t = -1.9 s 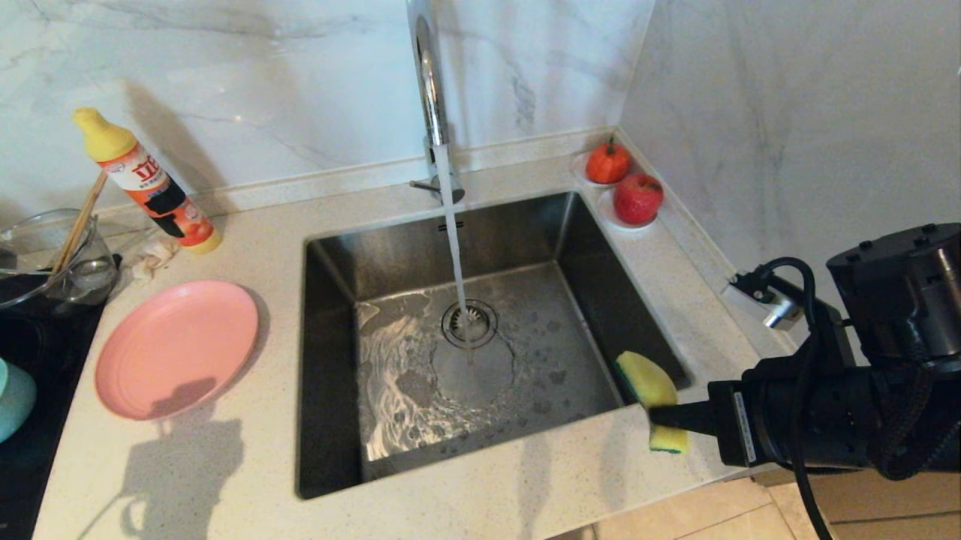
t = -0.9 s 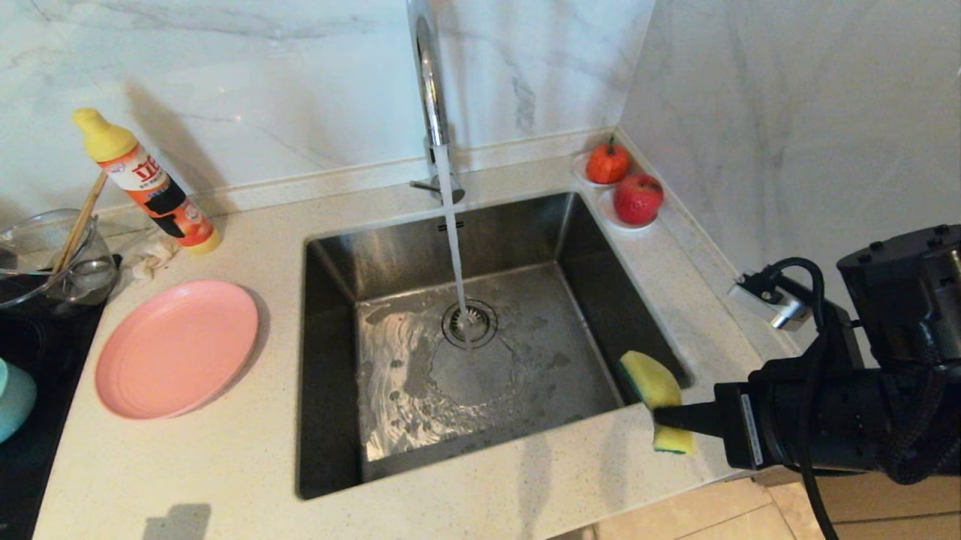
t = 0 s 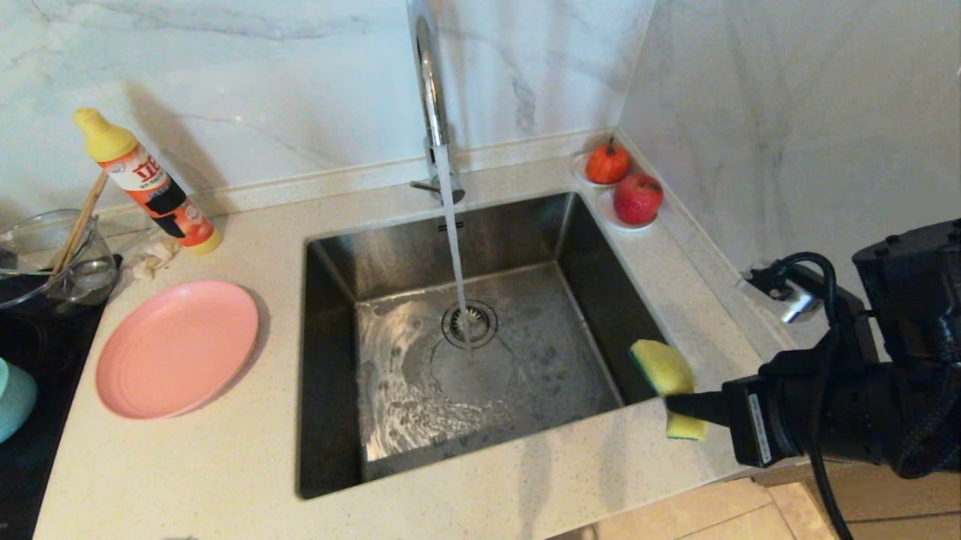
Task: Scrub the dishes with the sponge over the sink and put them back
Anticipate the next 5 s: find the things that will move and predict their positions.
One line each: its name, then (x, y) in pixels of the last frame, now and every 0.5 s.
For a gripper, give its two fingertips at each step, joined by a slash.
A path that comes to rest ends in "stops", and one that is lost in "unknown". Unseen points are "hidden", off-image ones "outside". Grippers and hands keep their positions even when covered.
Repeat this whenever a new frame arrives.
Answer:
yellow and green sponge: (671, 388) (716, 381) (733, 402) (747, 424) (761, 445) (754, 441) (741, 431) (732, 402) (721, 385) (711, 368) (698, 357)
robot's right gripper: (670, 398)/(672, 398) (715, 391)/(716, 391) (753, 409)/(754, 408) (757, 441)/(758, 440) (766, 459)/(768, 458) (758, 453)/(760, 453) (741, 444)/(743, 444) (735, 411)/(736, 411) (726, 385)/(727, 385) (715, 370)/(717, 370) (700, 365)/(702, 365)

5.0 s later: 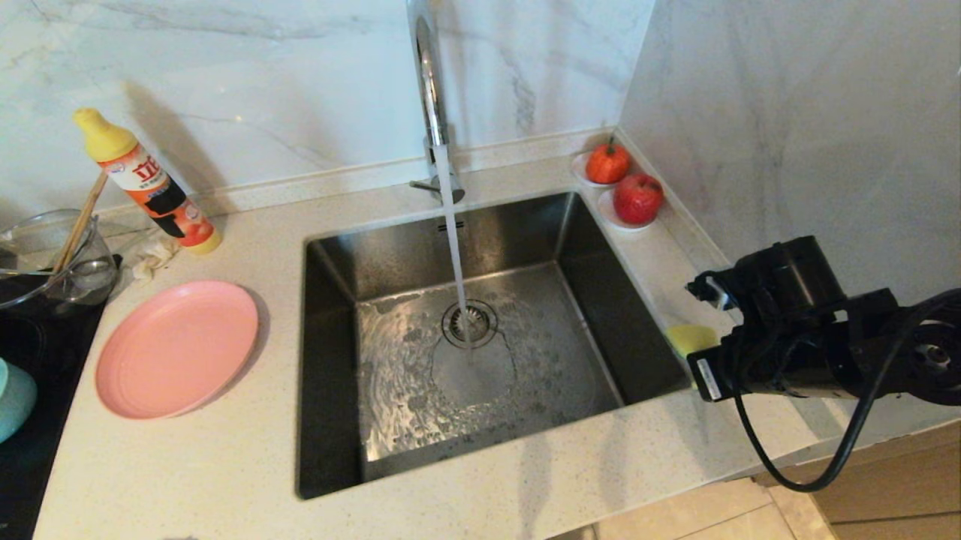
robot's right gripper: (700, 365)/(702, 365) (692, 365)/(693, 365) (692, 369)/(693, 369) (681, 374)/(707, 367) (672, 376)/(726, 361) (680, 370)/(745, 353) (682, 366)/(752, 347) (683, 344)/(723, 334) (718, 314)/(720, 313) (792, 281)/(794, 281) (810, 302)/(812, 301)

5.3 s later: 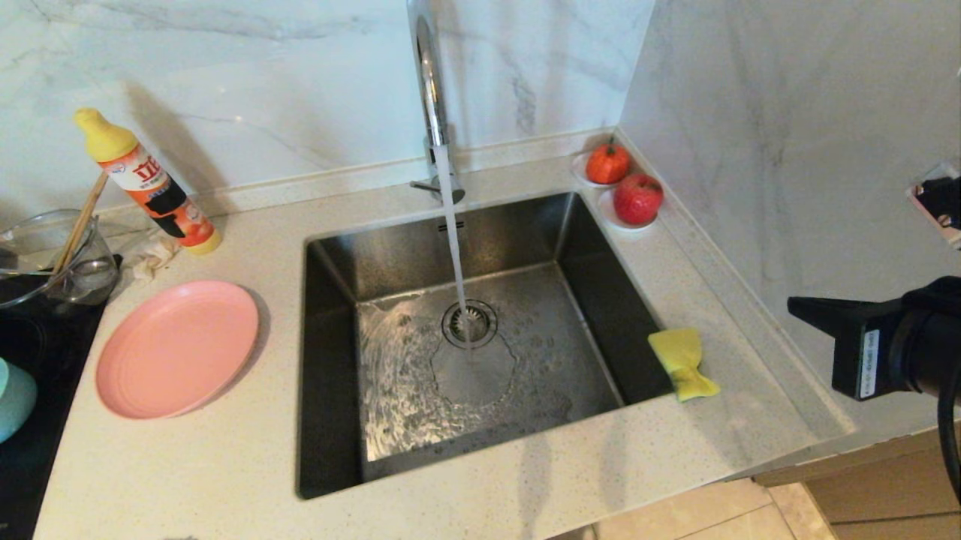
robot's right gripper: (792, 299)/(794, 299) (816, 321)/(817, 321) (891, 392)/(891, 390) outside outside outside outside outside stops

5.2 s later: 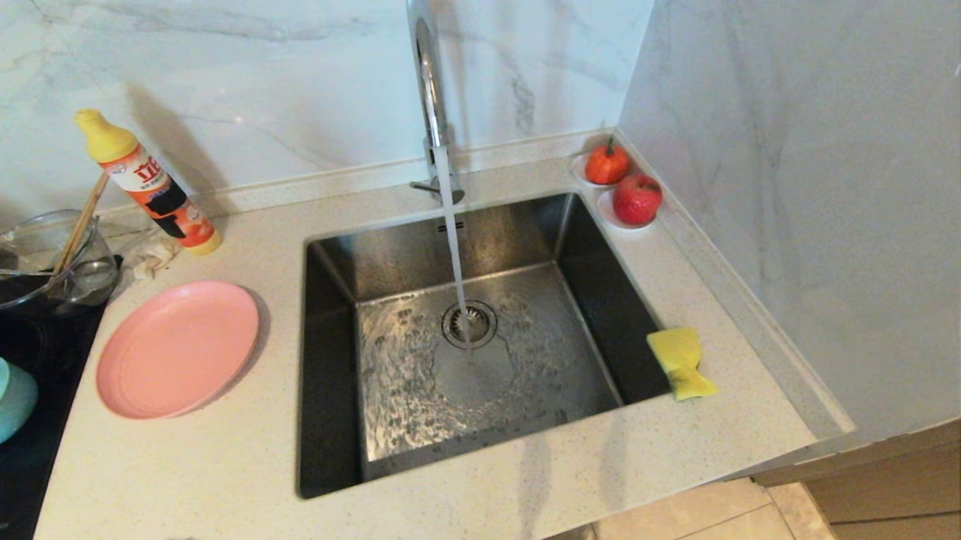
robot's left gripper: outside outside (50, 213)/(51, 213) (312, 201)/(312, 201) (394, 248)/(395, 247) (403, 244)/(404, 243) (413, 236)/(414, 235) (418, 222)/(419, 221) (419, 206)/(420, 205) (417, 199)/(418, 198) (416, 189)/(417, 188)

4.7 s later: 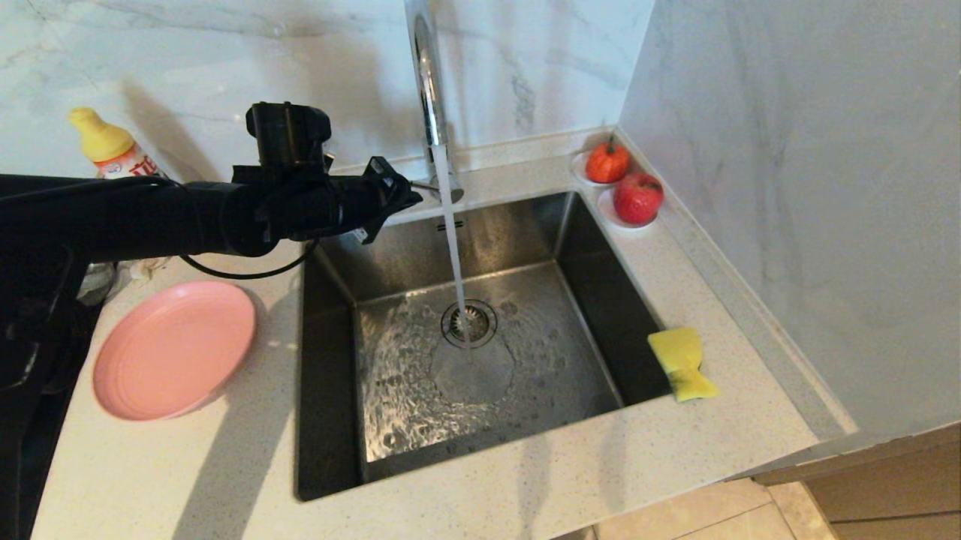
robot's left gripper: (416, 197)/(416, 196) (417, 186)/(417, 185) (414, 178)/(414, 178) (402, 178)/(402, 177) (394, 192)/(394, 191) (395, 182)/(395, 181) (400, 172)/(400, 172) (406, 173)/(407, 172) (409, 174)/(409, 173) (410, 189)/(410, 188) (351, 182)/(352, 182)

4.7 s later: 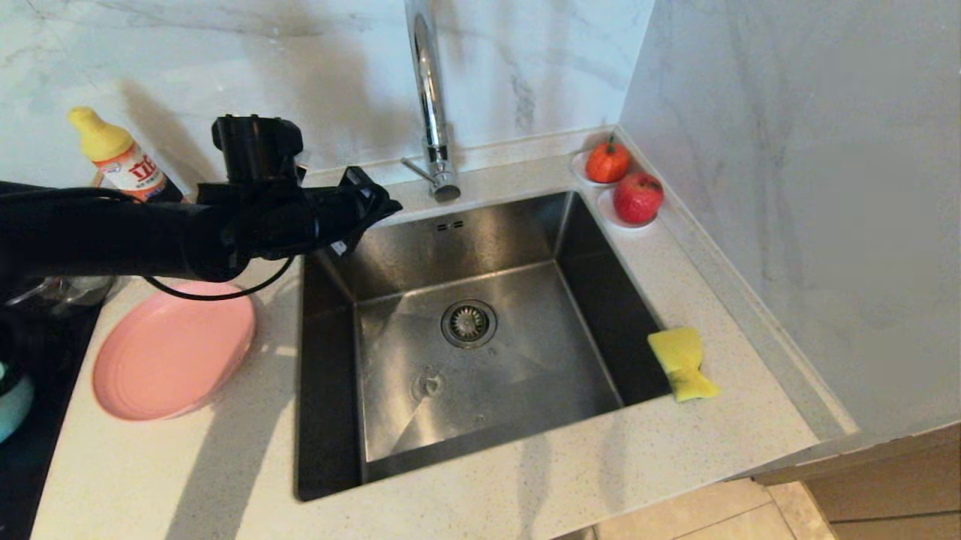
robot's left gripper: (395, 204)/(396, 204) (300, 163)/(301, 163) (46, 205)/(48, 204) outside outside outside outside outside outside outside outside

